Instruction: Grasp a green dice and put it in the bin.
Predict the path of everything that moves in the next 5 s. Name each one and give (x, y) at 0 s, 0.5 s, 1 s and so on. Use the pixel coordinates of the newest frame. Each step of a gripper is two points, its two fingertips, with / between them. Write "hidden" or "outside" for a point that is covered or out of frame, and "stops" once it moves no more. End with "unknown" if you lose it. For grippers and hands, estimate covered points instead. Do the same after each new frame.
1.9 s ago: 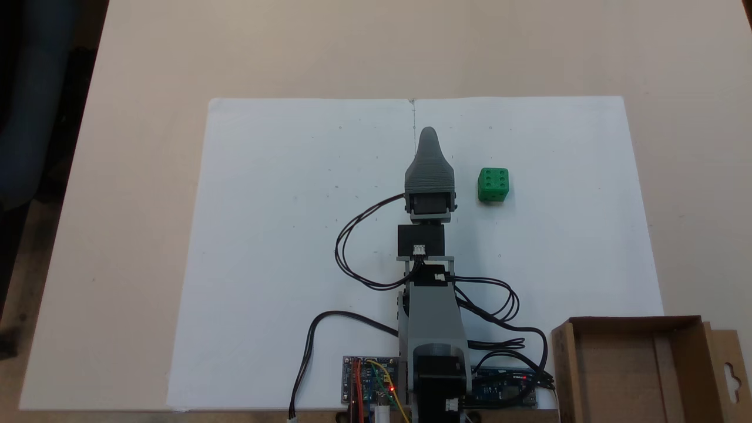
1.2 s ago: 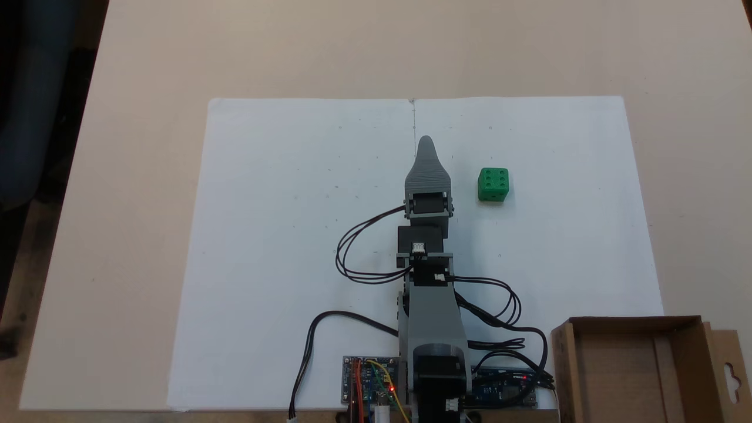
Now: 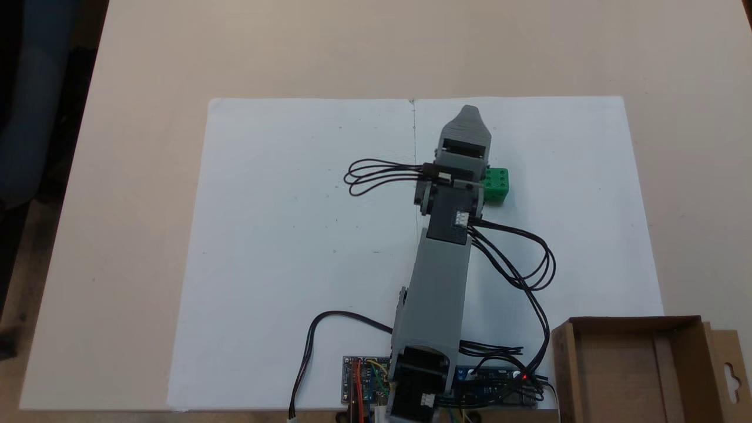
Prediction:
gripper: (471, 49)/(462, 88) (530, 106)/(501, 144) (513, 125)/(482, 158) (519, 102)/(489, 135) (517, 104)/(490, 138) (516, 98)/(493, 132) (515, 107)/(490, 138) (518, 108)/(490, 137) (525, 109)/(497, 137) (537, 118)/(507, 142) (534, 125)/(511, 143)

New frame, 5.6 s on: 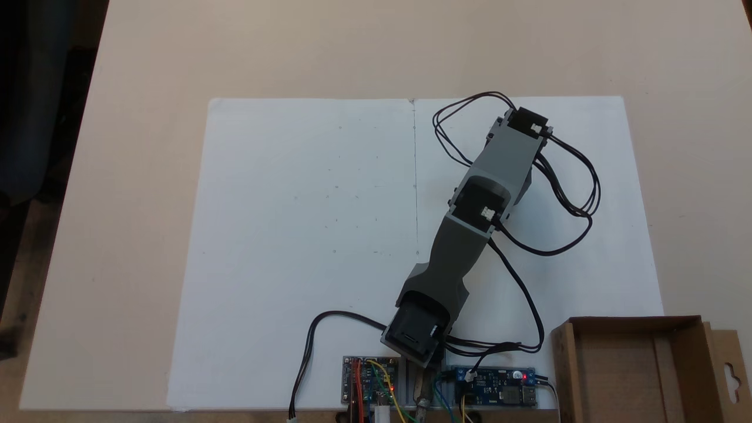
gripper: (531, 130)/(515, 142) (605, 79)/(583, 92) (747, 187)/(715, 190) outside outside/(746, 378) outside (708, 10)/(678, 61) (464, 8)/(459, 50) (429, 42)/(427, 72) (423, 105)/(422, 128) (424, 127)/(422, 139)

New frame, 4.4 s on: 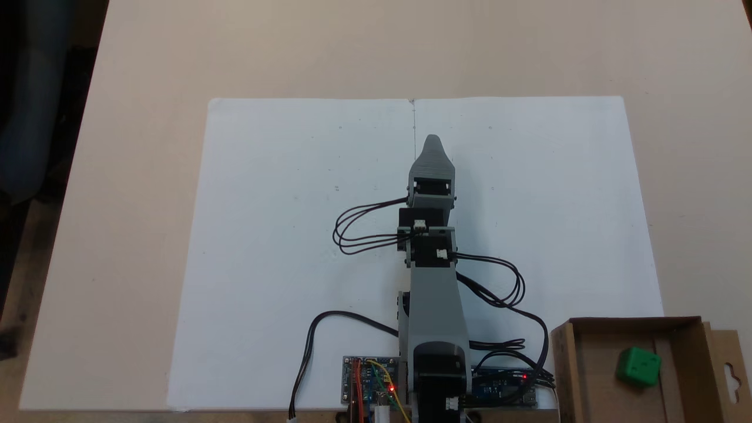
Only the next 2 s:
gripper: (423, 95)/(423, 120) (423, 126)/(422, 141) (430, 135)/(425, 136) (435, 153)/(429, 140) (437, 161)/(431, 143)

